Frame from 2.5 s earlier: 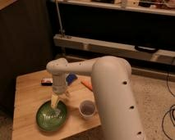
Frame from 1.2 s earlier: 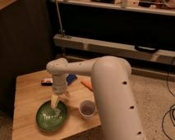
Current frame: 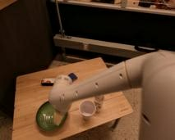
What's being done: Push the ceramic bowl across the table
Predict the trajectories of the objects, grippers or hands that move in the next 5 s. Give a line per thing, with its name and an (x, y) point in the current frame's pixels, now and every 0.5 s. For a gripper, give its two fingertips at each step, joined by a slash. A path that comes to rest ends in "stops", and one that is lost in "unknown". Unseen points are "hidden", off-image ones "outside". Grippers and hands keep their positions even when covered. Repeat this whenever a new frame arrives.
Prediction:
green ceramic bowl: (52, 116) (52, 116) (52, 116) (52, 116) (52, 116) (51, 114) (47, 111) (42, 107) (37, 104) stops
robot's right gripper: (56, 121)/(68, 102) (58, 138)/(68, 115) (60, 133)/(70, 111) (60, 130)/(70, 110) (61, 128)/(70, 108) (60, 126)/(68, 106) (54, 123)/(62, 104) (44, 115)/(51, 97) (31, 104)/(39, 87) (30, 103)/(38, 85) (45, 111)/(53, 93)

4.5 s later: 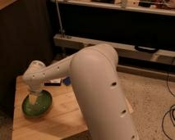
green ceramic bowl: (37, 104) (37, 104) (37, 104) (37, 104) (37, 104) (36, 103) (34, 101) (24, 99) (20, 98) stops
robot's right gripper: (30, 103)/(38, 85) (45, 111)/(53, 93) (60, 121)/(66, 102) (59, 122)/(65, 103) (51, 116)/(57, 97) (46, 111)/(52, 94) (42, 109)/(47, 93) (31, 106)/(36, 90) (27, 106)/(32, 90) stops

